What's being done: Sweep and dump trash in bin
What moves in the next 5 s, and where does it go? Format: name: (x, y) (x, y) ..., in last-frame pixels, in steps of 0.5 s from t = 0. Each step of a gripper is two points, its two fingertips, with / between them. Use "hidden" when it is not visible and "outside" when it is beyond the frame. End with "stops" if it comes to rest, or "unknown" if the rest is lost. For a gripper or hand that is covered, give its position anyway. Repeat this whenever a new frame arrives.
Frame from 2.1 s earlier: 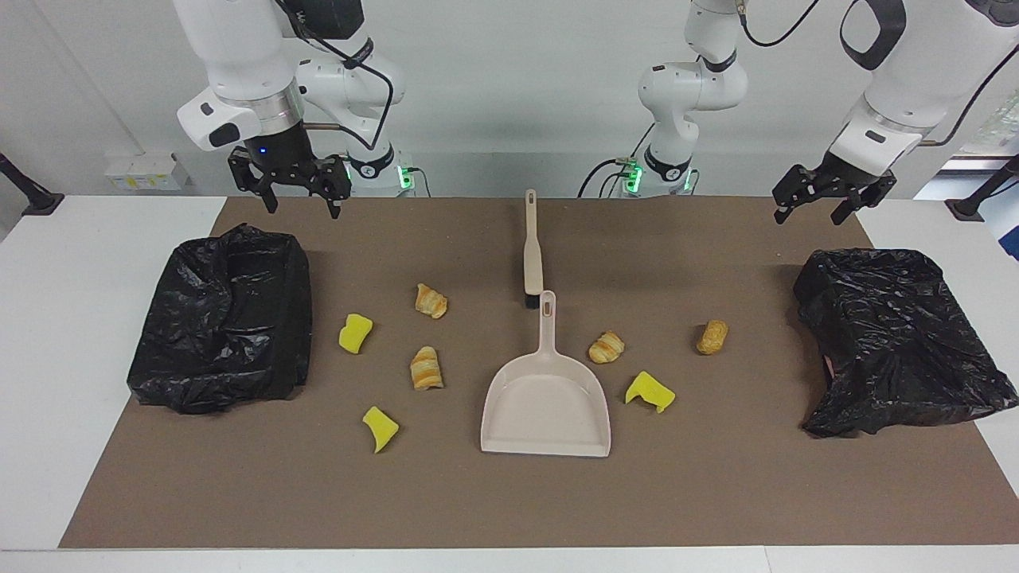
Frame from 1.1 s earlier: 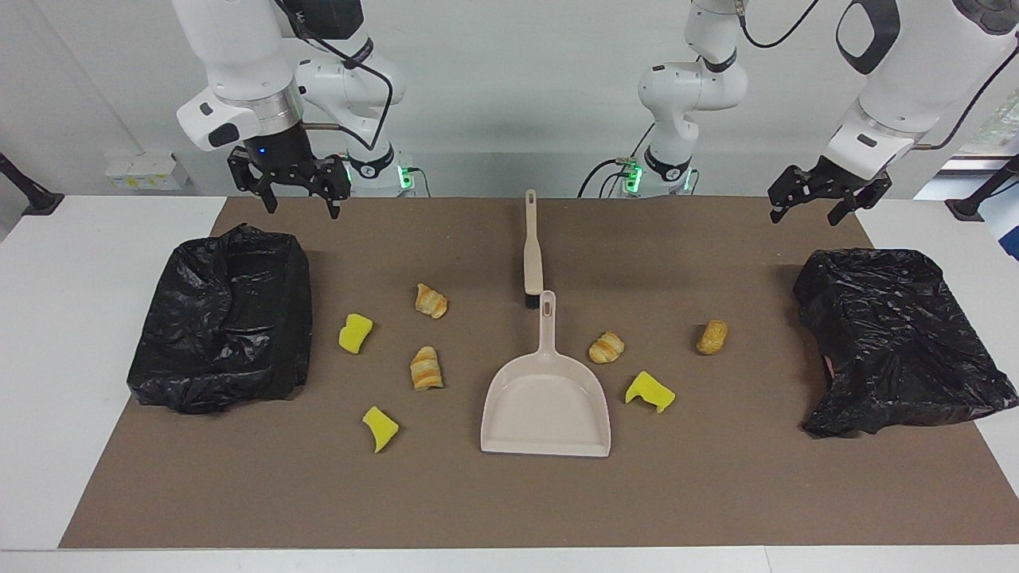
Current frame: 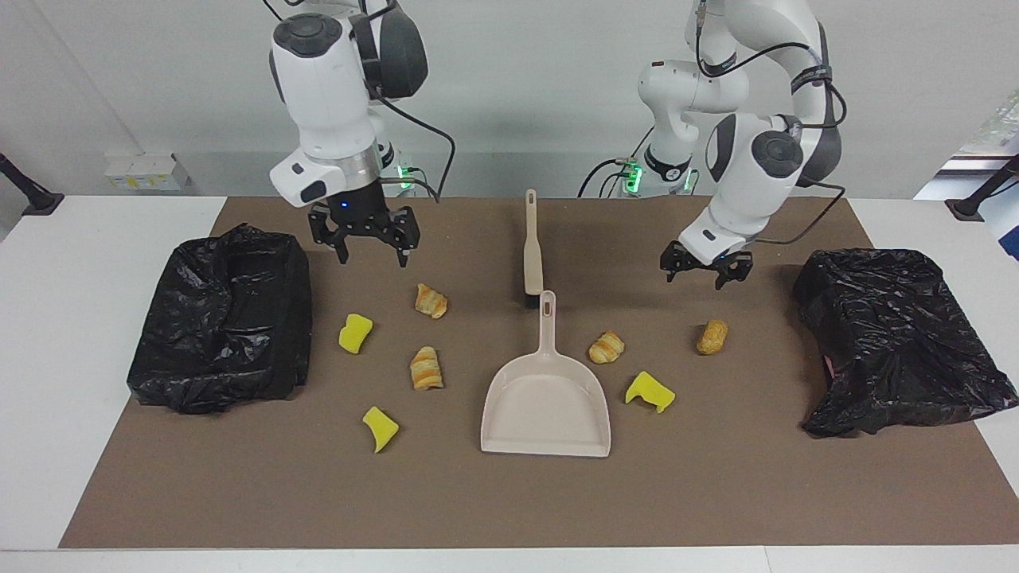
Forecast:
beige dustpan: (546, 396) (546, 396) (546, 396) (546, 396) (548, 397) (554, 399) (540, 412) (519, 398) (498, 372) (516, 358) (535, 352)
beige hand brush: (532, 251) (532, 251) (532, 251) hidden hidden hidden (559, 274) (596, 285) (672, 304) (737, 315) (754, 322)
robot's left gripper: (671, 280)/(715, 286) (616, 264)/(657, 271) (574, 236)/(612, 243) (522, 221)/(559, 228) (513, 219)/(546, 225) (527, 228)/(538, 229) (554, 243)/(564, 243) (601, 256)/(612, 255) (677, 279)/(687, 275) (739, 282)/(750, 279) (713, 289)/(724, 289)
robot's right gripper: (346, 260)/(400, 263) (428, 287)/(479, 290) (488, 299)/(535, 300) (529, 332)/(567, 332) (541, 333)/(567, 333) (537, 339)/(553, 339) (489, 342)/(505, 337) (438, 338)/(447, 326) (431, 348)/(435, 334) (467, 344)/(469, 330) (475, 346)/(476, 332)

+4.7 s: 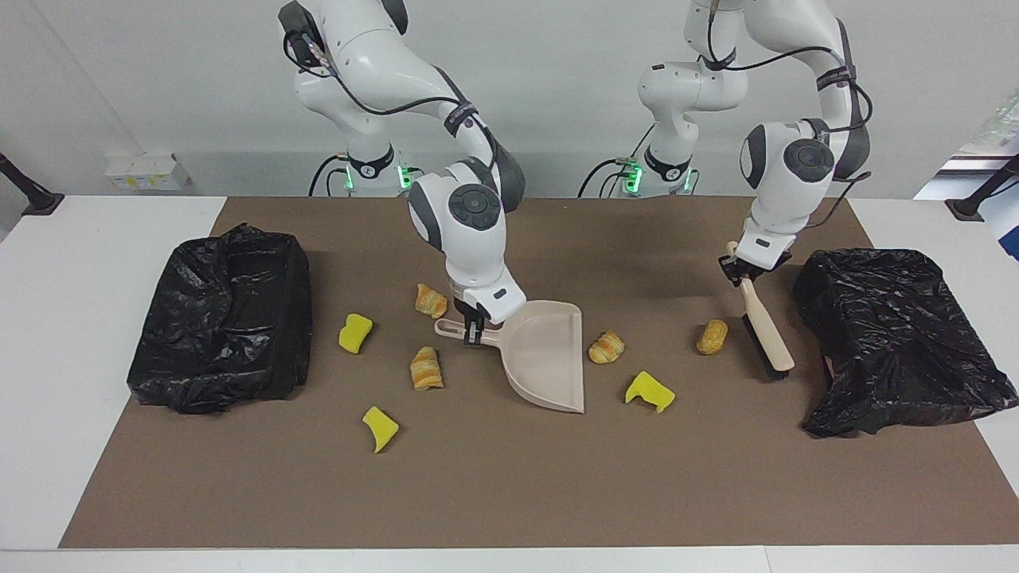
beige dustpan: (535, 352) (535, 352) (538, 350) (538, 350) (538, 350) (538, 350) (540, 349) (519, 355) (453, 352) (312, 326) (210, 301)
beige hand brush: (761, 320) (748, 323) (640, 319) (590, 323) (641, 333) (670, 355) (608, 340) (607, 338) (614, 327) (595, 291) (570, 269)
small round croissant: (605, 347) (605, 347) (589, 347) (522, 350) (522, 350) (522, 350) (522, 349) (500, 356) (435, 353) (294, 326) (194, 304)
brown bread roll: (713, 336) (713, 336) (618, 339) (549, 337) (549, 337) (549, 337) (549, 336) (529, 342) (466, 337) (329, 309) (231, 284)
notched yellow sponge piece: (650, 390) (650, 390) (647, 389) (632, 385) (632, 385) (632, 385) (573, 376) (526, 379) (447, 374) (303, 347) (207, 322)
robot's left gripper: (734, 285)/(746, 283) (686, 289)/(697, 289) (610, 280)/(621, 280) (568, 284)/(580, 285) (618, 289)/(630, 289) (659, 316)/(670, 317) (607, 300)/(618, 303) (586, 291)/(598, 294) (609, 291)/(621, 291) (575, 251)/(586, 251) (550, 236)/(561, 236)
robot's right gripper: (474, 344)/(475, 331) (476, 345)/(477, 332) (476, 345)/(477, 332) (476, 345)/(477, 332) (476, 345)/(477, 332) (477, 348)/(479, 333) (478, 347)/(479, 334) (471, 350)/(472, 336) (389, 351)/(393, 337) (225, 326)/(232, 311) (112, 294)/(118, 280)

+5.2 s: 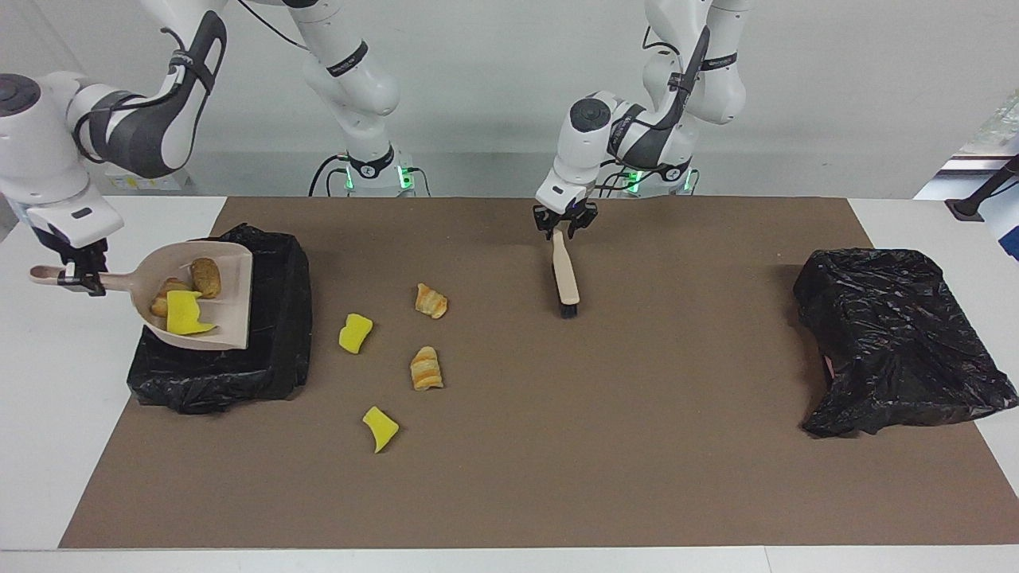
beige dustpan: (183, 293) (173, 282) (173, 272) (171, 257) (165, 244) (219, 266) (331, 312) (438, 375) (529, 418) (559, 424) (580, 420)
small round croissant: (169, 298) (175, 289) (208, 283) (240, 281) (238, 287) (232, 296) stops
brown bread roll: (205, 277) (208, 271) (237, 263) (268, 262) (267, 263) (267, 263) hidden (267, 263) stops
notched yellow sponge piece: (186, 314) (202, 306) (230, 302) (254, 304) (249, 308) stops
robot's left gripper: (547, 239)/(567, 238) (579, 262)/(618, 260) (648, 294)/(689, 292) (722, 297)/(769, 300) (761, 260)/(814, 263) (765, 241)/(819, 244) stops
robot's right gripper: (97, 293)/(101, 279) (93, 286)/(94, 272) (97, 270)/(94, 254) (106, 249)/(103, 233) (65, 208)/(66, 191) (122, 227)/(132, 215) (263, 251)/(280, 242) (405, 301)/(423, 296) (505, 346)/(522, 345) (542, 359)/(558, 358) (562, 357)/(577, 356)

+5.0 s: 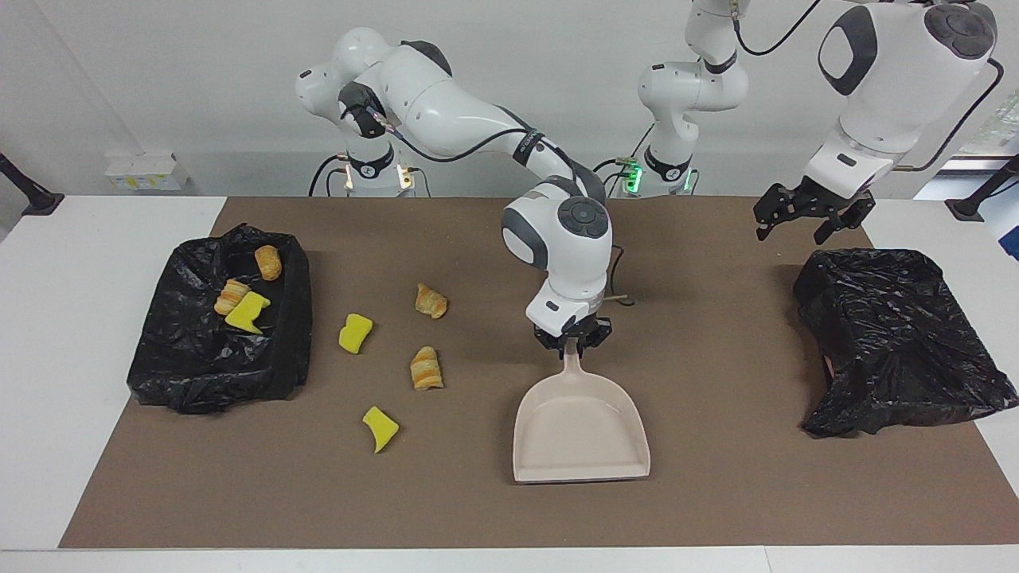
beige dustpan: (580, 420) (578, 420) (578, 420) (578, 420) (578, 420) (578, 420) (578, 420) (578, 420) (572, 420) (582, 416) (595, 390)
beige hand brush: hidden hidden hidden (559, 261) (559, 261) (559, 261) (545, 259) (514, 255) (428, 260) (335, 283) (326, 295)
robot's left gripper: (764, 236)/(817, 239) (764, 236)/(817, 239) (764, 236)/(817, 239) (757, 240)/(811, 244) (709, 269)/(765, 274) (626, 315)/(677, 321) (570, 337)/(618, 343) (553, 342)/(598, 347) (564, 348)/(579, 350) (582, 342)/(598, 345) (627, 317)/(642, 325)
robot's right gripper: (562, 357)/(577, 356) (560, 356)/(581, 356) (559, 316)/(589, 314) (543, 252)/(576, 250) (538, 235)/(570, 232) (543, 226)/(572, 223) (550, 224)/(561, 224) (524, 217)/(535, 218) (434, 211)/(446, 213) (347, 235)/(359, 238) (338, 247)/(350, 250)

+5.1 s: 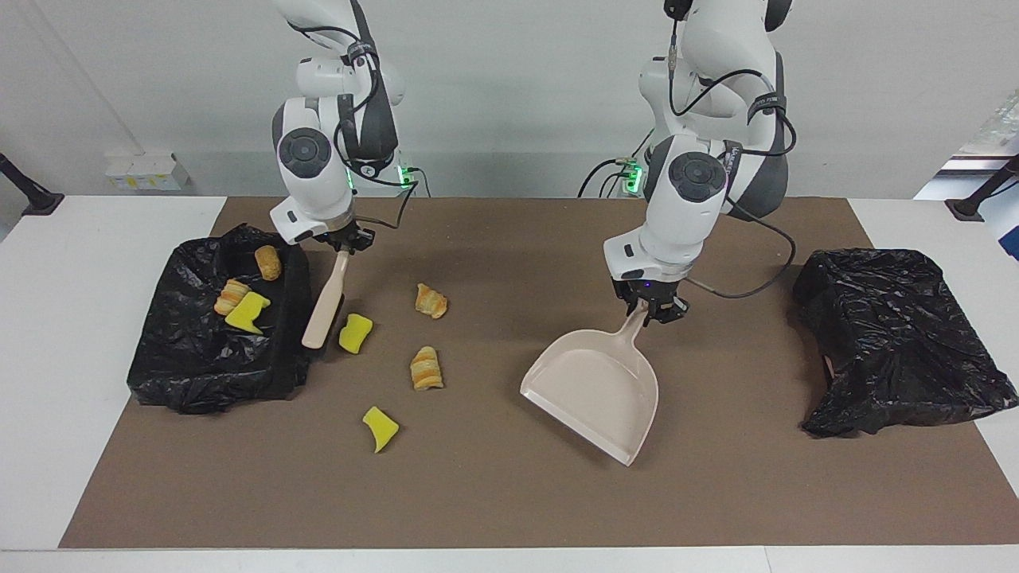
beige dustpan: (597, 385) (576, 352) (547, 317) (533, 307) stops
beige hand brush: (326, 296) (350, 309) (422, 305) (468, 297) (474, 301) (397, 345) (331, 411) (367, 417) (446, 377) (484, 347) (461, 329)
blocky yellow sponge piece: (355, 333) (372, 331) (447, 324) (501, 315) (529, 310) (529, 306) (530, 302) (537, 311) (538, 312) (541, 309) (542, 301)
tapered yellow sponge piece: (380, 427) (380, 427) (380, 427) (380, 427) (380, 427) (380, 427) (380, 427) (400, 417) (467, 377) (520, 338) (529, 321)
tapered croissant piece: (430, 301) (430, 301) (448, 295) (465, 288) stops
striped croissant piece: (425, 369) (425, 369) (444, 375) (451, 376) (451, 376) (451, 376) (451, 376) (451, 376) (473, 348) (494, 323) (494, 315)
robot's left gripper: (632, 315)/(647, 323) (635, 303)/(644, 315) (606, 276)/(612, 288) (592, 274)/(597, 285) (592, 274)/(597, 285) (593, 268)/(597, 279) stops
robot's right gripper: (340, 249)/(352, 252) (354, 260)/(366, 262) (411, 260)/(423, 259) (471, 247)/(482, 244) (453, 253)/(465, 250) (363, 285)/(376, 282) (307, 351)/(321, 347) (326, 369)/(340, 365) (412, 332)/(423, 327) (469, 298)/(480, 291) (436, 275)/(447, 270)

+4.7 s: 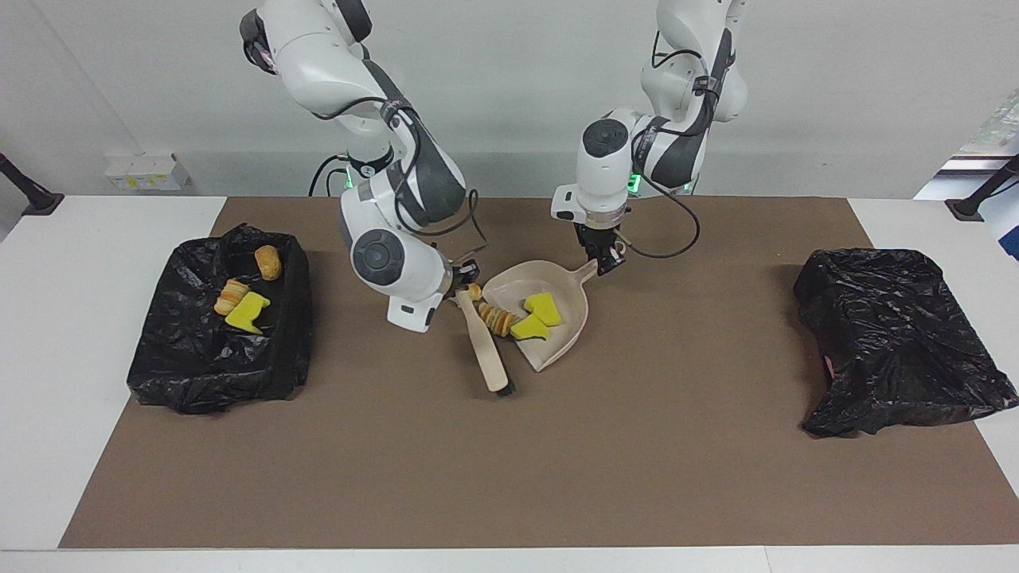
beige dustpan: (538, 307) (537, 298) (535, 291) (535, 291) (535, 291) (544, 308) (569, 326) (615, 332) (698, 322) (787, 300) (866, 283)
beige hand brush: (482, 341) (444, 320) (416, 299) (443, 287) (477, 282) (491, 281) (492, 274) (506, 251) (525, 220) stops
blocky yellow sponge piece: (543, 307) (541, 296) (540, 291) (542, 290) (544, 289) (552, 300) (577, 315) (624, 320) (705, 311) (794, 292) (872, 275)
tapered yellow sponge piece: (530, 328) (529, 315) (525, 310) (533, 311) (545, 309) (560, 323) (587, 343) (634, 353) (719, 346) (808, 327) (892, 307)
tapered croissant piece: (463, 293) (463, 293) (462, 293) (477, 294) (505, 298) (527, 314) (551, 329) (596, 333) (677, 321) (767, 300) (847, 283)
striped croissant piece: (497, 320) (492, 312) (487, 307) (497, 312) (517, 318) (535, 335) (560, 353) (607, 360) (690, 351) (779, 330) (860, 312)
robot's left gripper: (592, 265)/(601, 274) (597, 266)/(602, 276) (596, 265)/(600, 276) (596, 265)/(600, 276) (595, 265)/(600, 276) (600, 275)/(606, 285) (620, 296)/(627, 307) (683, 303)/(690, 316) (774, 293)/(783, 307) (868, 278)/(877, 292) (958, 252)/(969, 265)
robot's right gripper: (452, 293)/(463, 287) (432, 264)/(445, 262) (424, 248)/(435, 250) (431, 233)/(442, 234) (476, 235)/(487, 232) (479, 233)/(490, 229) (475, 231)/(486, 228) (495, 209)/(506, 208) (519, 177)/(530, 177) stops

